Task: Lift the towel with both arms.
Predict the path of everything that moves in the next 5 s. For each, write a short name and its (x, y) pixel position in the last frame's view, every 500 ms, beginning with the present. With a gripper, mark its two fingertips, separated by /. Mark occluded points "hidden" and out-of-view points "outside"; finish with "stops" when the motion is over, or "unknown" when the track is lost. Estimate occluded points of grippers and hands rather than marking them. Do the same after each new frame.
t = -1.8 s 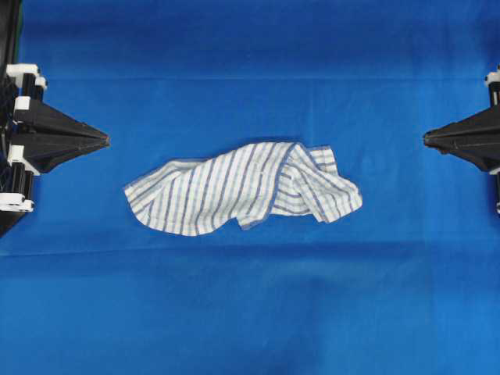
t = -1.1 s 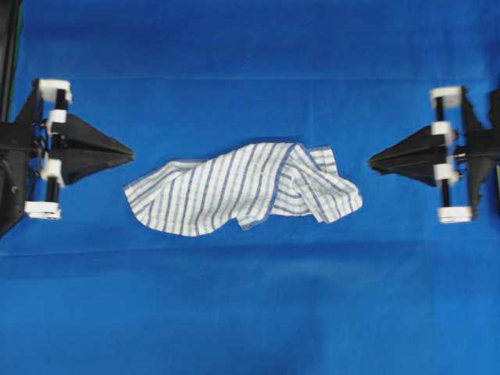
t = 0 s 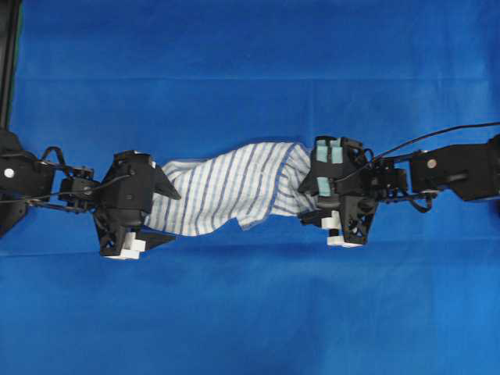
blue-striped white towel: (243, 188) (243, 186) (239, 185) (233, 147) (227, 109) (230, 83) (262, 107) (267, 130) stops
robot's left gripper: (180, 200)/(173, 247) (178, 217)/(175, 235) (173, 198)/(173, 201) (143, 129)/(143, 134) (111, 86)/(111, 92) (121, 75)/(121, 81) (111, 35)/(116, 113) (140, 64)/(144, 134) (178, 109)/(182, 167) (200, 133)/(204, 183) (210, 143)/(214, 190)
robot's right gripper: (299, 226)/(298, 182) (293, 218)/(293, 188) (288, 203)/(289, 185) (296, 142)/(299, 122) (315, 81)/(318, 55) (319, 67)/(323, 40) (316, 87)/(326, 16) (321, 114)/(330, 49) (315, 157)/(321, 103) (307, 182)/(314, 138) (302, 193)/(308, 151)

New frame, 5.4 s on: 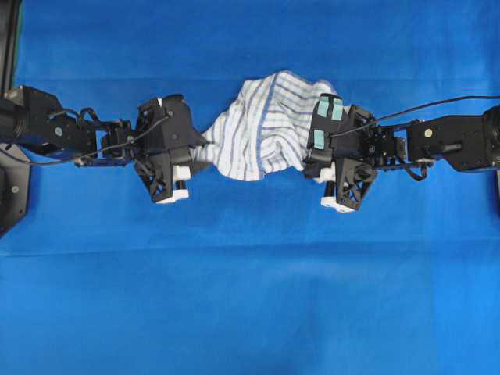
blue-striped white towel: (267, 129) (264, 127) (233, 121) (213, 91) (209, 79) (228, 118) (240, 141) stops
robot's left gripper: (208, 155)/(210, 177) (200, 146)/(201, 151) (155, 122)/(155, 128) (95, 88)/(96, 95) (88, 74)/(88, 82) (89, 53)/(93, 113) (111, 66)/(114, 136) (169, 130)/(169, 189) (183, 166)/(180, 216) (184, 170)/(182, 217) (181, 186)/(181, 192)
robot's right gripper: (301, 183)/(306, 157) (300, 170)/(303, 153) (303, 135)/(306, 116) (323, 75)/(329, 52) (333, 62)/(339, 37) (328, 83)/(344, 15) (324, 104)/(337, 41) (293, 173)/(298, 121) (281, 205)/(285, 160) (279, 214)/(283, 171) (280, 195)/(281, 181)

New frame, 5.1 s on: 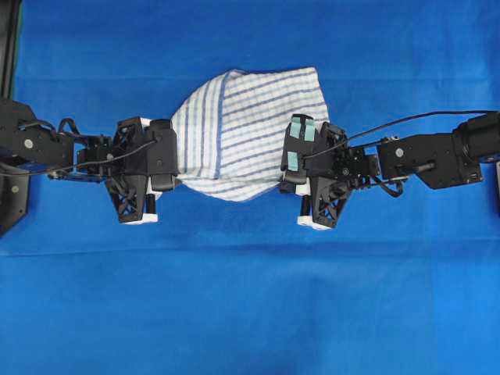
blue-striped white towel: (238, 139) (229, 134) (207, 132) (204, 89) (224, 111) (243, 132) (251, 141) (251, 141) (251, 140) (251, 138) (251, 135)
robot's left gripper: (180, 186)/(180, 191) (175, 166)/(175, 172) (133, 120)/(133, 128) (104, 77)/(104, 87) (104, 72)/(104, 82) (100, 37)/(102, 118) (123, 70)/(126, 140) (157, 113)/(160, 171) (180, 135)/(184, 185) (191, 147)/(195, 191) (189, 163)/(190, 168)
robot's right gripper: (280, 195)/(282, 181) (280, 177)/(283, 162) (296, 108)/(300, 89) (306, 59)/(311, 36) (309, 51)/(314, 27) (304, 75)/(321, 2) (313, 107)/(328, 46) (299, 151)/(311, 101) (286, 181)/(295, 137) (286, 186)/(294, 144) (288, 171)/(292, 155)

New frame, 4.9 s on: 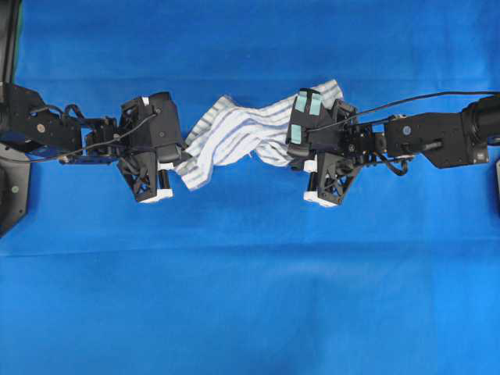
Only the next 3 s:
blue-striped white towel: (252, 135) (247, 135) (237, 111) (226, 86) (223, 74) (243, 105) (268, 142)
robot's left gripper: (190, 163)/(191, 167) (183, 153)/(184, 158) (148, 121)/(148, 127) (108, 83)/(109, 90) (103, 73)/(103, 81) (91, 35)/(94, 113) (97, 35)/(102, 112)
robot's right gripper: (289, 171)/(292, 155) (284, 158)/(287, 141) (298, 110)/(302, 89) (316, 53)/(322, 28) (318, 46)/(325, 19) (313, 67)/outside (308, 77)/(324, 7)

